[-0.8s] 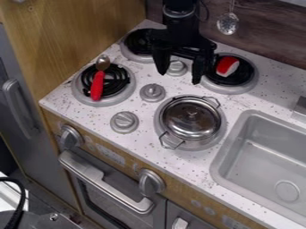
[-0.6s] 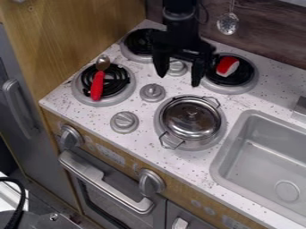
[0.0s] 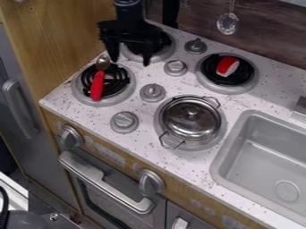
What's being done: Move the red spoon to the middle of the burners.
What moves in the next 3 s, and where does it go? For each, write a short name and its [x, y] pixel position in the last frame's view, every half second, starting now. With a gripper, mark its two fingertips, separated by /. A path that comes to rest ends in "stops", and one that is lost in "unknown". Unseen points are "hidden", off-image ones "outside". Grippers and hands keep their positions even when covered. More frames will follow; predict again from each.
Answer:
red-handled spoon: [99, 79] [99, 79] [98, 79] [96, 78] [129, 73] [162, 71] [161, 86]
black robot gripper: [114, 62]/[146, 66] [86, 74]/[116, 77] [82, 88]/[106, 90] [85, 93]/[101, 94] [117, 87]/[132, 90] [149, 83]/[163, 88] [146, 96]/[163, 103]

